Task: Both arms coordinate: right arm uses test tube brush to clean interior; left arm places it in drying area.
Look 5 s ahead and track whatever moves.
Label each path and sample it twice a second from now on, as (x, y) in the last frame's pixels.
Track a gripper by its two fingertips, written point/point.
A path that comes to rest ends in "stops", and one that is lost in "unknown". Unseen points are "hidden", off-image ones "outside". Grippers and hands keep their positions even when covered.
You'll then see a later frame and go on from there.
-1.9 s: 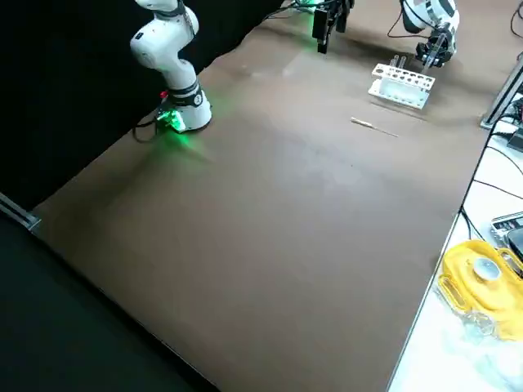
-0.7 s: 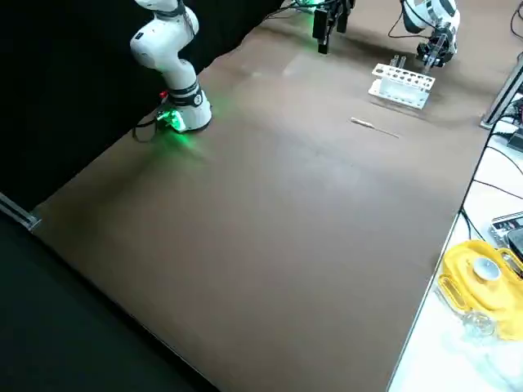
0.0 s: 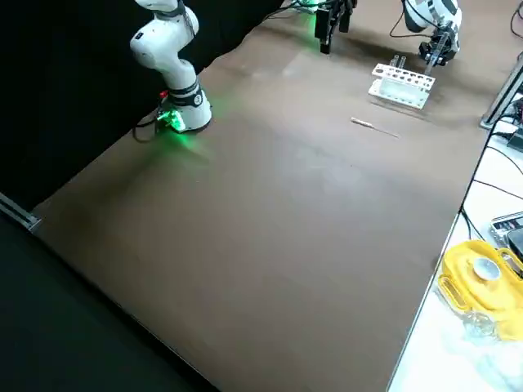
clear glass test tube: (436, 56) (436, 56) (437, 57) (437, 57) (437, 58) (438, 57) (437, 58) (436, 60) (435, 62) (434, 65) (433, 70)
right gripper: (431, 57)/(439, 60) (431, 58)/(439, 60) (432, 58)/(440, 61) (432, 59)/(440, 61) (432, 59)/(440, 62) (433, 59)/(441, 62) (432, 60)/(440, 62) (430, 62)/(439, 64) (428, 64)/(439, 67) (428, 63)/(442, 66) (433, 51)/(453, 55)

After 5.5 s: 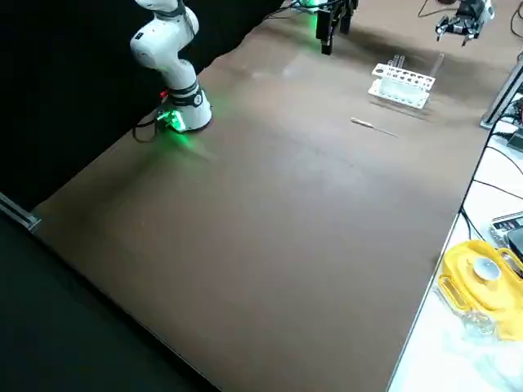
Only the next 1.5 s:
left gripper: (327, 54)/(344, 33) (328, 52)/(346, 31) (322, 55)/(340, 33) (315, 57)/(335, 36)

